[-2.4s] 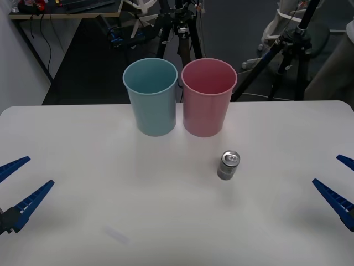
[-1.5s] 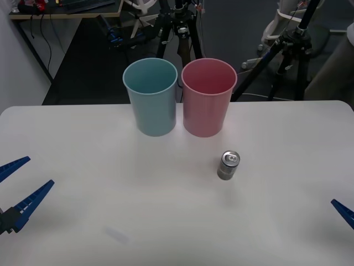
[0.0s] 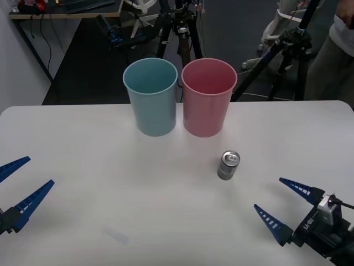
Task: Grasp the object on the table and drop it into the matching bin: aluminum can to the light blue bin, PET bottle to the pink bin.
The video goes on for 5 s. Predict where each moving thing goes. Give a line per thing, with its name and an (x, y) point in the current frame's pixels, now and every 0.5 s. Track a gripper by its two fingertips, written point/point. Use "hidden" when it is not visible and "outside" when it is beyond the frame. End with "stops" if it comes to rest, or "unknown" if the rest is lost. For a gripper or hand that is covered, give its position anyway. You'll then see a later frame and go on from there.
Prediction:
silver aluminum can: (228, 165) (228, 165) (228, 165) (228, 165) (228, 165) (227, 162) (228, 155) (233, 143) (238, 132) (228, 102) (200, 74)
robot's right gripper: (259, 206)/(282, 182) (237, 191)/(262, 170) (221, 179)/(247, 161) (210, 169)/(236, 153) (206, 162)/(231, 147) (214, 157)/(226, 150) (219, 154)/(221, 152) (220, 145)/(222, 144) (228, 127)/(230, 125) (220, 91)/(222, 89) (192, 63)/(195, 61)

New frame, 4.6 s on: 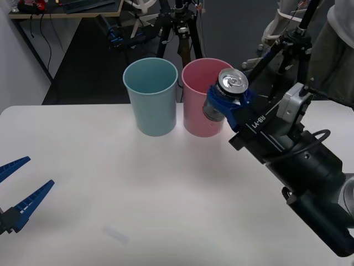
silver aluminum can: (225, 95) (194, 68) (166, 47) (153, 38) (150, 38) hidden hidden hidden hidden hidden hidden
robot's right gripper: (215, 83)/(218, 81) (185, 57)/(188, 55) (158, 34)/(161, 33) (144, 26)/(146, 25) (145, 27)/(147, 26) (136, 32)/(151, 27) (124, 35)/(159, 23) (132, 46)/(169, 30) (184, 95)/(214, 73) (248, 131)/(277, 108) (294, 163)/(325, 145)

